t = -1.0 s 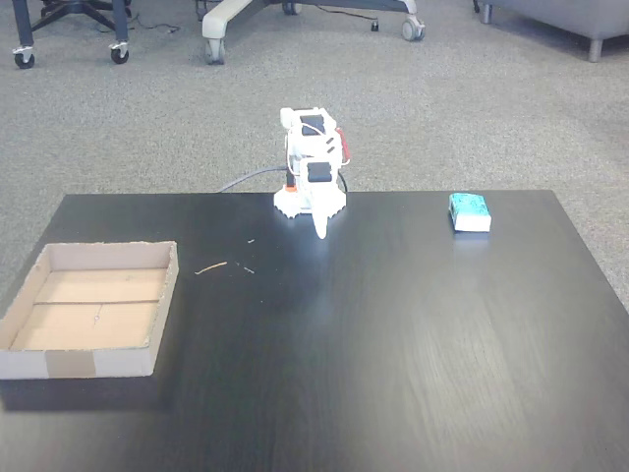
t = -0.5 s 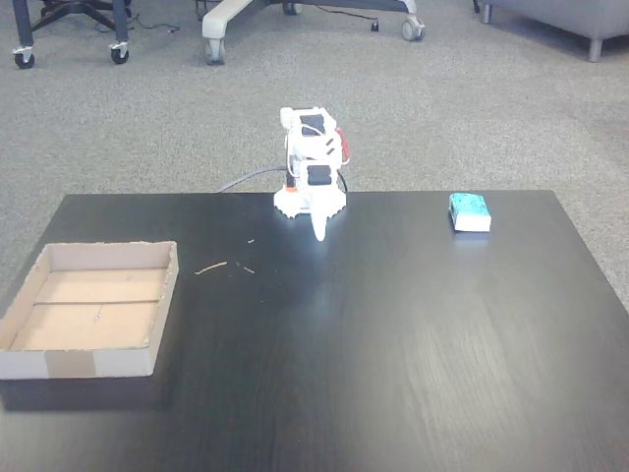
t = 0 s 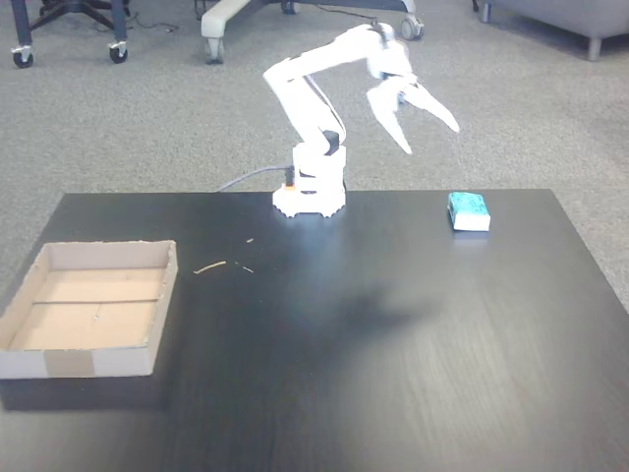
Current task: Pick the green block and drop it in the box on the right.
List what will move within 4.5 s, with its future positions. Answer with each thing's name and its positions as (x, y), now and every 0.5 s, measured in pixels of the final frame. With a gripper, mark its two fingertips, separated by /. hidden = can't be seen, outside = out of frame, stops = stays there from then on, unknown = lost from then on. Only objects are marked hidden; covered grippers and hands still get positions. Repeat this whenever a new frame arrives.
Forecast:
teal and white block: (470, 212) (470, 212) (469, 209) (416, 213) (288, 235) (160, 257) (82, 278) (78, 296) (75, 314) (73, 325)
white robot gripper: (410, 153)/(458, 131) (427, 207)/(479, 201) (447, 217)/(493, 211) (401, 222)/(431, 220) (279, 238)/(291, 241) (156, 255)/(151, 263) (115, 261)/(101, 270) (194, 251)/(187, 258) (274, 241)/(272, 245) (322, 235)/(323, 238)

